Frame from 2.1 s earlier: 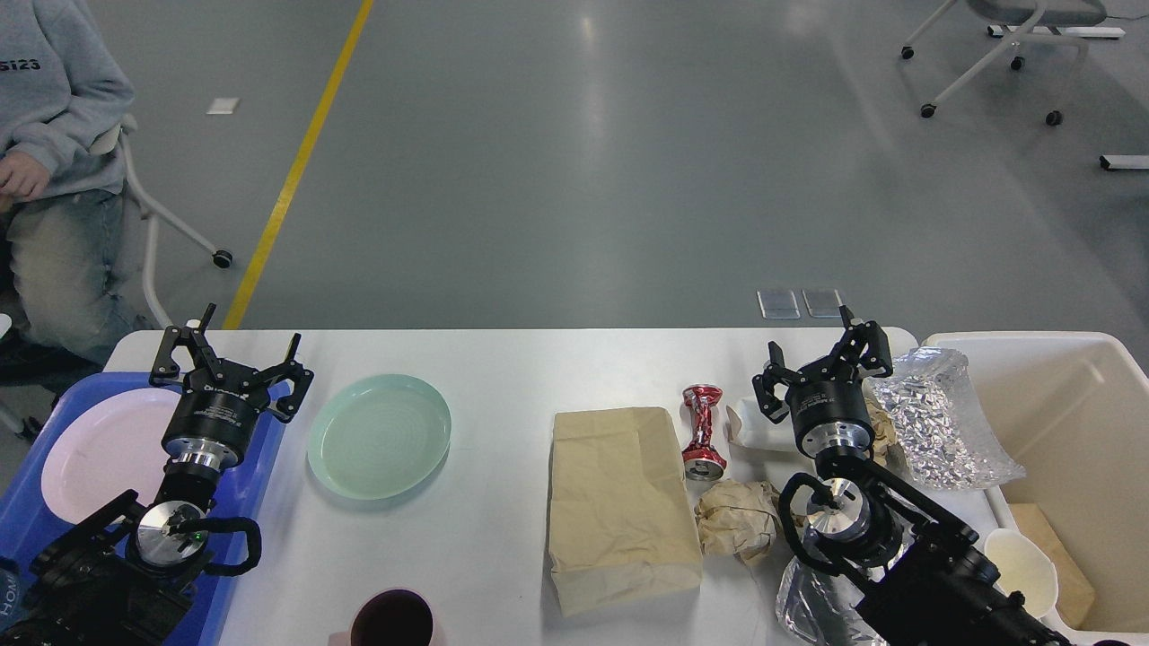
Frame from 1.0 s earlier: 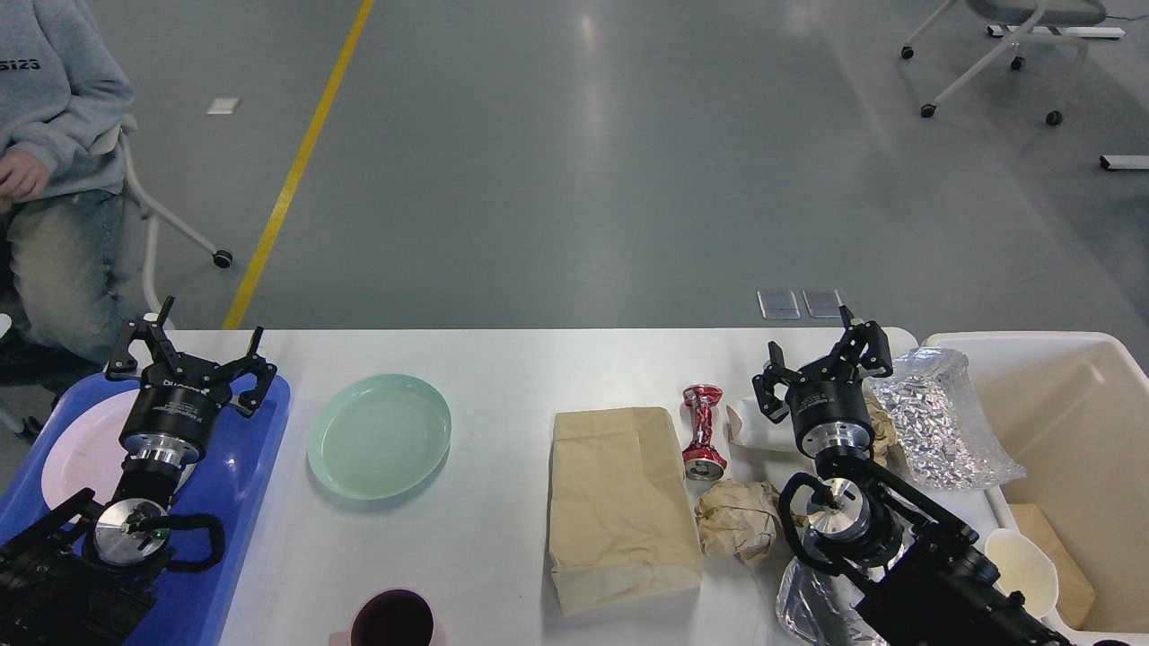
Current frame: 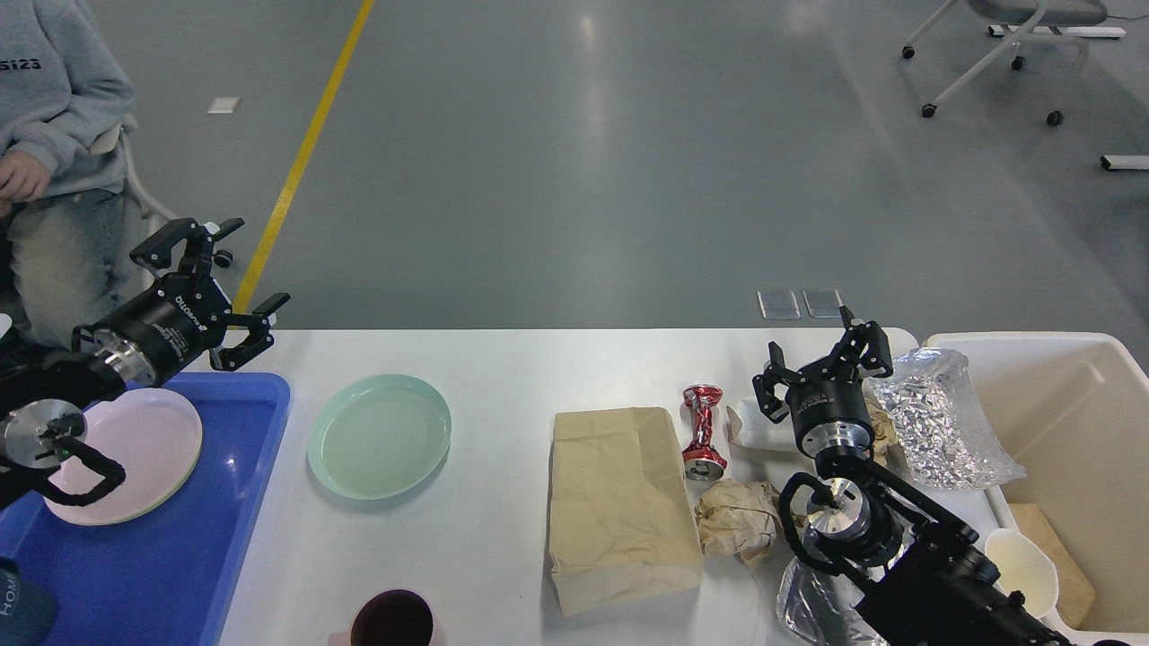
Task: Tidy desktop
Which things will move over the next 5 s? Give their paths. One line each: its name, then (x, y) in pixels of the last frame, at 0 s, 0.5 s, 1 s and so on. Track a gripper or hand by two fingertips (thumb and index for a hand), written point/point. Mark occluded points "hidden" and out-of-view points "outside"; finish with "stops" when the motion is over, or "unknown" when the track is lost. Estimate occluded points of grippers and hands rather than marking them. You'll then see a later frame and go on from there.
pink mug: (391, 626) (391, 626) (391, 626) (391, 626) (391, 626) (391, 626) (391, 626) (389, 625) (374, 621) (294, 546) (212, 418)
robot's left gripper: (242, 228)/(282, 295) (383, 250)/(329, 300) (513, 303)/(422, 319) (342, 365)/(224, 358) (360, 506)/(260, 504) (383, 579)/(307, 549) (391, 610)/(342, 584) (352, 621)/(352, 621) (343, 606)/(343, 606) (255, 528)/(255, 528) (187, 405)/(187, 405)

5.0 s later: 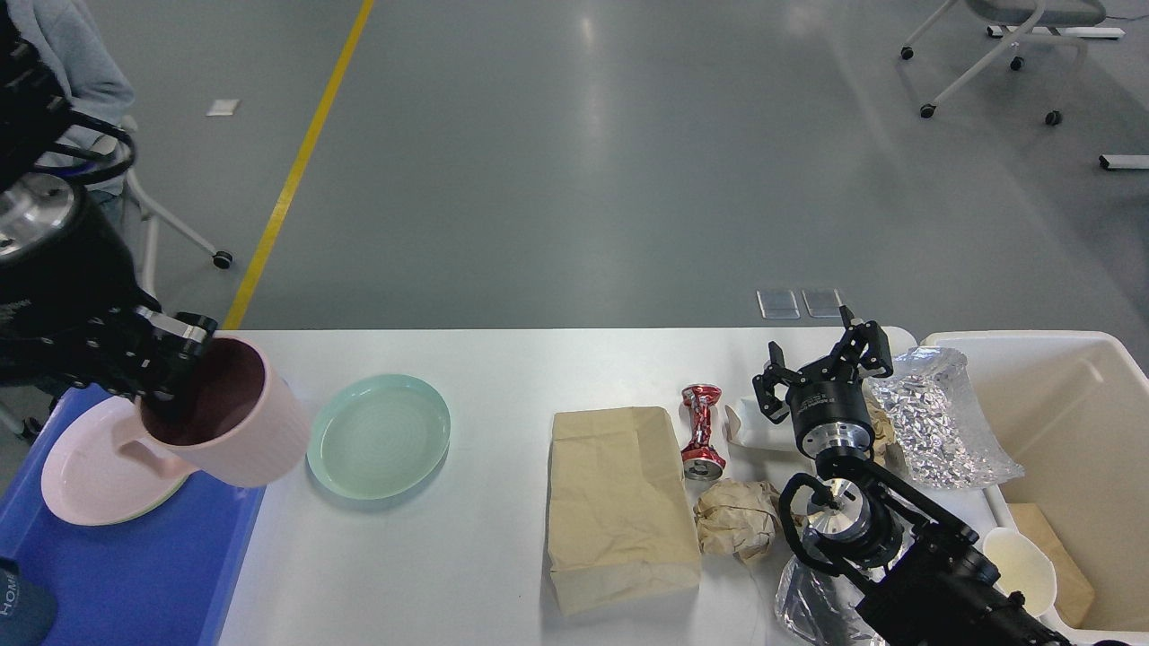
pink mug: (219, 416) (48, 494) (85, 575) (101, 582) (121, 583) stops
robot's left gripper: (192, 407)/(192, 407) outside (31, 585)/(30, 585) (70, 599)/(68, 600) (96, 586)/(37, 608) (119, 567)/(30, 602) (22, 457)/outside (195, 347)/(75, 349) (262, 329)/(143, 342) (289, 409)/(211, 440) (361, 451)/(305, 498)

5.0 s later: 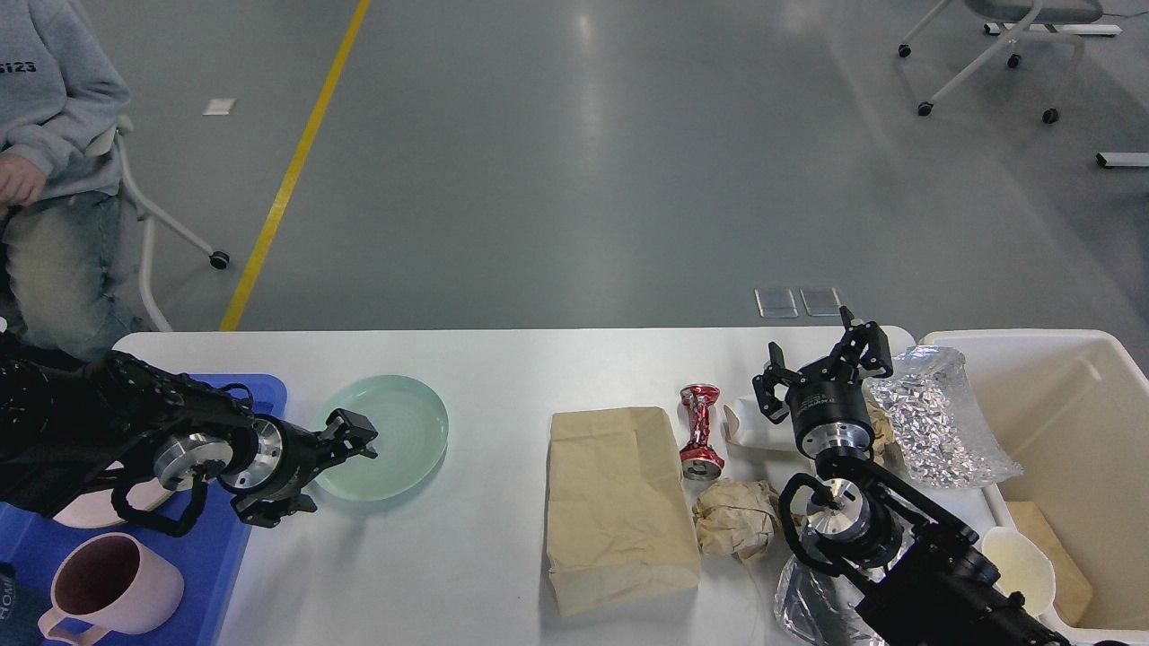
light green plate: (379, 436) (379, 436) (379, 436) (379, 436) (381, 434) (388, 426) (395, 418) (393, 390) (273, 386) (148, 389) (97, 427)
robot's left gripper: (361, 452)/(305, 499) (348, 469)/(312, 519) (331, 460)/(306, 507) (358, 481)/(347, 503) (356, 490)/(351, 499) (355, 498)/(354, 499) (355, 493)/(355, 493) (331, 448)/(331, 448) (255, 390)/(255, 390) (62, 440)/(62, 440) outside

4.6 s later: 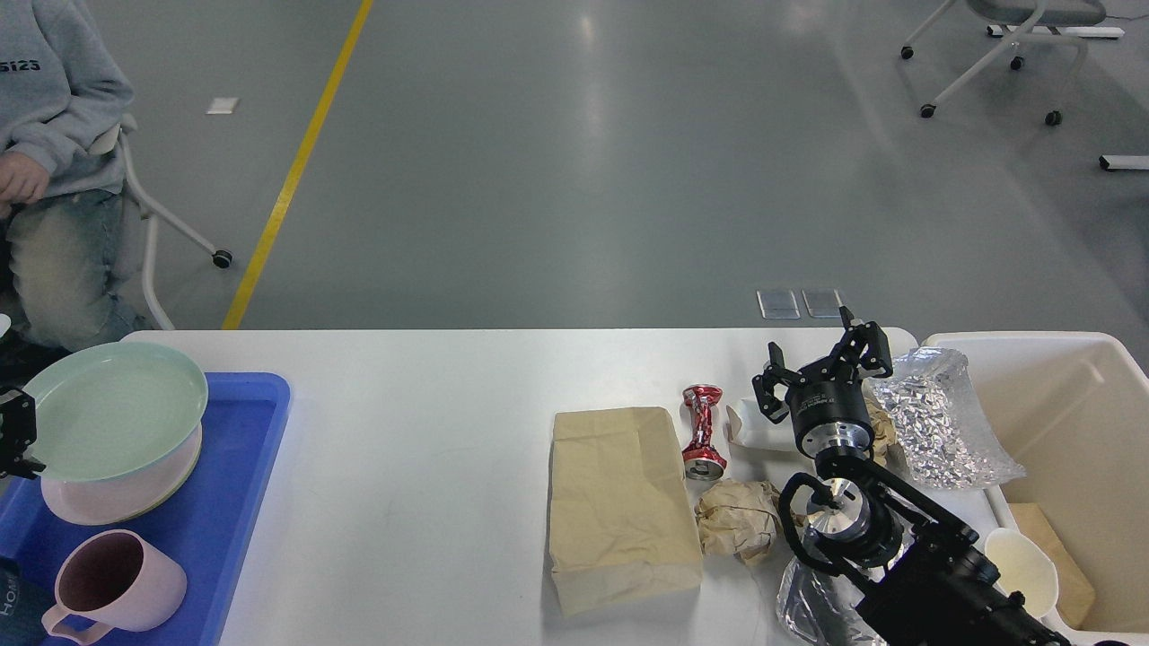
light green plate: (111, 411) (93, 431) (86, 446) (106, 447) (118, 454) stops
robot's left gripper: (30, 466)/(30, 466) outside (11, 508)/(11, 508) (35, 475)/outside (11, 389)/outside (132, 155)/(136, 234) (153, 161)/(228, 215) (91, 229)/(180, 272) (84, 230)/(172, 271) (143, 242)/(228, 274) (207, 273)/(284, 299)

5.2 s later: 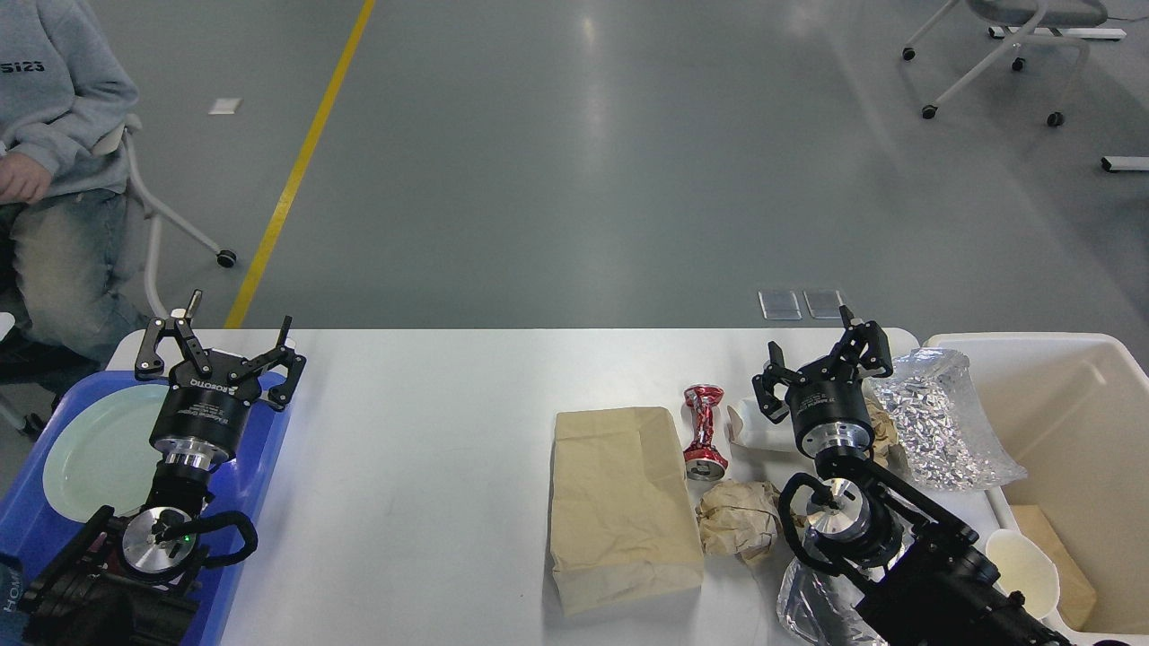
hand on the left: (45, 174)/(38, 194) (48, 174)/(40, 195) (52, 174)/(43, 195) (56, 166)/(51, 185) (67, 153)/(68, 168) (77, 140)/(85, 150) (99, 144)/(111, 153) (110, 156)/(119, 164) stops
hand on the right: outside outside outside outside outside (75, 127)/(84, 136) (96, 134)/(105, 143) (112, 147)/(121, 156) (118, 165)/(124, 177) stops
robot's right gripper: (841, 307)/(777, 340) (841, 307)/(777, 340) (841, 307)/(777, 340) (845, 296)/(779, 330) (1005, 245)/(920, 271) (1002, 280)/(921, 307) (1002, 303)/(921, 328) (926, 242)/(851, 281) (861, 161)/(844, 231) (658, 257)/(733, 284) (725, 334)/(836, 317)

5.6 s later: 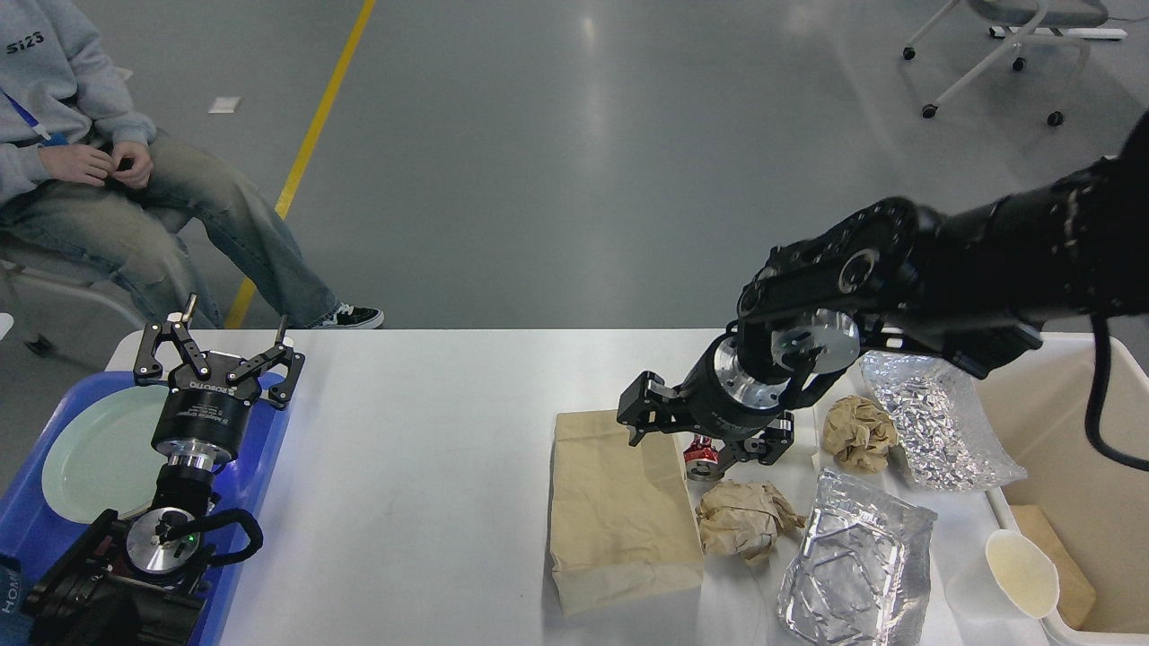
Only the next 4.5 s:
flat brown paper bag: (623, 508) (623, 508) (625, 513) (617, 510) (654, 475) (811, 397) (954, 426) (1097, 454) (1109, 471) (1095, 485)
robot's right gripper: (652, 417)/(736, 442) (618, 472)/(689, 481) (651, 492)/(651, 492) (644, 492)/(644, 492) (660, 459)/(660, 459) (832, 329)/(832, 329) (1096, 328)/(1096, 328) outside outside (1107, 518)/(1128, 536)

